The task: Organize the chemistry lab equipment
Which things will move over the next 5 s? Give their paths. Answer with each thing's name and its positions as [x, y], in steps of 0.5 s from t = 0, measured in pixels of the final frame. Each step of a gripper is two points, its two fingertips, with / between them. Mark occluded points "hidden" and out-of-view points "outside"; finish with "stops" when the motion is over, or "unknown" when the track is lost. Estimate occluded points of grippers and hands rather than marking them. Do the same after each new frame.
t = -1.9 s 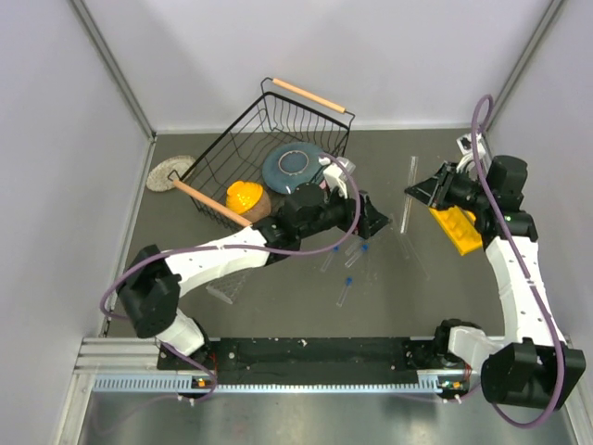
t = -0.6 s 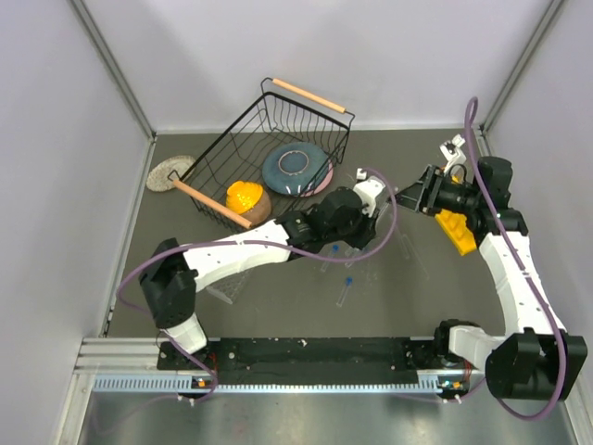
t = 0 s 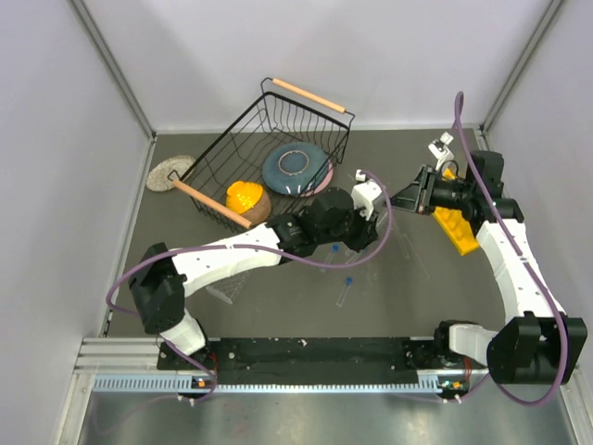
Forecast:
long glass test tube: [370, 233] [427, 209] [462, 191] [469, 186] [470, 185] [464, 187] [458, 190] stops
robot's left gripper: [374, 232]/[378, 236] [341, 203]/[368, 218] [291, 207]/[319, 215] [288, 212]/[315, 219] [288, 212]/[315, 219] [287, 214]/[315, 220] [287, 215]/[314, 221] [287, 215]/[315, 222] [287, 215]/[314, 221] [282, 213]/[309, 219] [275, 217]/[302, 219]
robot's right gripper: [384, 202]/[386, 203] [421, 192]/[423, 192] [482, 168]/[486, 168] [492, 156]/[495, 156] [487, 157]/[490, 157] [481, 161]/[484, 161] [468, 173]/[471, 173] [463, 177]/[467, 176] [456, 183]/[469, 180] [464, 157]/[495, 142] [370, 223]/[384, 207]

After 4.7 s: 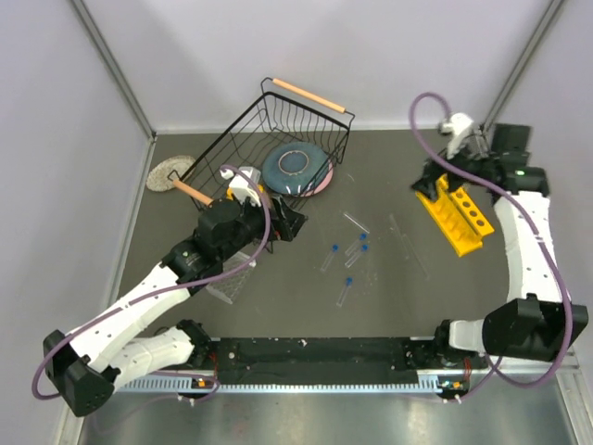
short glass test tube: [357, 222] [357, 222] [357, 222] [357, 220] [376, 195] [382, 192] [378, 196] [371, 206] [365, 217] [369, 224] [379, 221]
robot's left gripper: [278, 212]/[306, 216] [272, 227]/[298, 228] [273, 233]/[297, 231] [287, 232]/[308, 231] [340, 206]/[363, 203] [362, 211]/[388, 209] [372, 211]/[379, 211] [361, 228]/[366, 230] [359, 233]/[364, 236] [361, 236]/[365, 240] [335, 218]/[361, 234]
robot's right gripper: [412, 185]/[433, 166] [355, 232]/[368, 219] [352, 227]/[359, 219] [354, 222]/[356, 220] [375, 182]/[378, 182] [375, 191]/[377, 192] [375, 191]/[377, 192] [372, 198]/[382, 199] [368, 212]/[376, 212] [366, 212]/[368, 213] [379, 207]/[380, 207]

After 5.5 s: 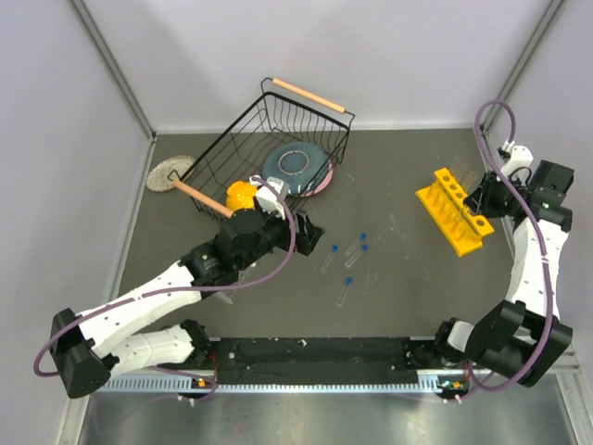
short glass test tube: [461, 210] [469, 202] [475, 195] [467, 197] [459, 200] [455, 201] [452, 202] [451, 203] hidden hidden hidden
long glass test tube: [416, 257] [416, 257] [416, 257] [416, 257] [416, 257] [416, 257] [416, 257] [416, 257] [416, 257] [418, 256] [415, 240]
robot's left gripper: [294, 217]/[323, 228] [290, 224]/[318, 234] [289, 224]/[318, 233] [289, 224]/[318, 233] [289, 224]/[318, 232] [289, 223]/[317, 232] [289, 224]/[317, 232] [286, 221]/[315, 229] [290, 223]/[316, 229] [294, 227]/[319, 234] [298, 231]/[322, 237]
robot's right gripper: [467, 200]/[471, 200] [480, 188]/[484, 188] [478, 185]/[482, 186] [472, 188]/[477, 188] [464, 195]/[468, 195] [462, 195]/[466, 195] [459, 196]/[468, 195] [467, 191]/[494, 186] [412, 258]/[427, 248] [419, 265]/[426, 261] [425, 261]/[426, 260]

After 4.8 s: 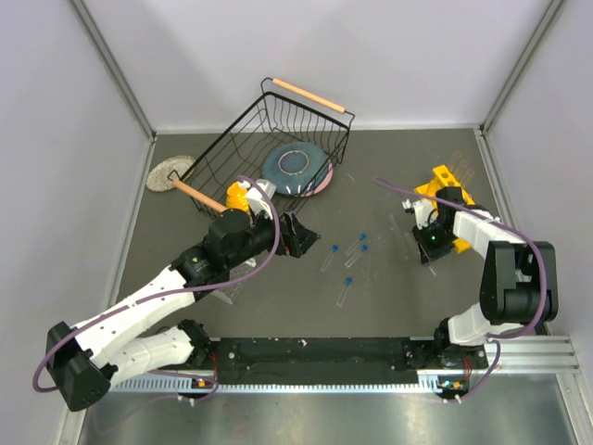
long glass test tube: [421, 254] [408, 224] [384, 230] [369, 242] [365, 246] [360, 245] [353, 224] [350, 199] [354, 201] [366, 200] [397, 198]
robot's left gripper: [294, 228]/[319, 234] [320, 239]/[339, 241] [356, 235]/[371, 225] [352, 246]/[363, 242] [353, 251]/[360, 249] [353, 253]/[356, 253] [329, 223]/[332, 225] [338, 212]/[341, 214] [343, 211]/[346, 213] [342, 209]/[350, 214] [301, 201]/[323, 210]
robot's right gripper: [424, 262]/[426, 261] [421, 231]/[422, 230] [382, 244]/[382, 242] [379, 248]/[379, 246] [378, 251]/[378, 249] [378, 258]/[379, 239] [376, 203]/[393, 196] [364, 182]/[368, 200] [363, 190]/[363, 197] [366, 192]/[366, 194] [420, 186]/[421, 188]

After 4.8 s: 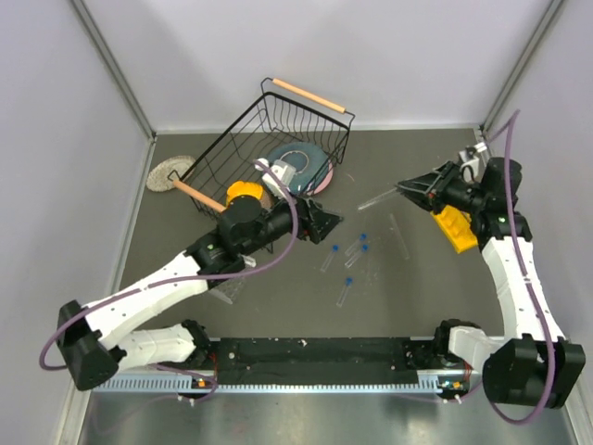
long glass test tube: [382, 197] [428, 201] [473, 206] [478, 203] [482, 201] [477, 203] [472, 205] stops
robot's left gripper: [321, 205]/[342, 215] [292, 210]/[315, 218] [297, 220]/[320, 228] [300, 221]/[323, 230] stops
robot's right gripper: [397, 184]/[398, 186] [469, 188]/[471, 188] [488, 190]/[491, 190] [493, 187]/[496, 187] [494, 181]/[497, 182] [490, 179]/[493, 180] [479, 192]/[481, 192] [471, 198]/[474, 198] [464, 200]/[482, 199] [469, 193]/[491, 191] [470, 188]/[491, 185]

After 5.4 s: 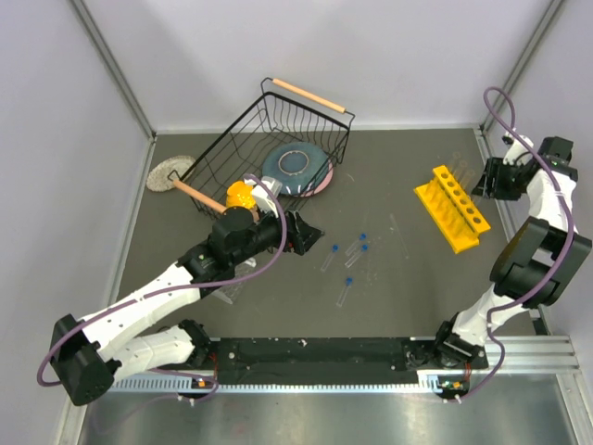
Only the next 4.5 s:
robot's left gripper: [301, 223]/[323, 231] [302, 224]/[324, 232] [302, 224]/[324, 232] [302, 224]/[324, 232] [302, 224]/[324, 232] [303, 225]/[325, 233] [303, 225]/[325, 233] [303, 225]/[325, 233] [301, 223]/[324, 232] [289, 225]/[314, 228]
robot's right gripper: [473, 194]/[485, 195] [475, 193]/[478, 193] [478, 187]/[480, 187] [473, 191]/[475, 191] [469, 196]/[471, 196] [467, 199]/[468, 199] [465, 202]/[467, 201] [458, 206]/[473, 200] [455, 185]/[483, 168] [397, 242]/[416, 230]

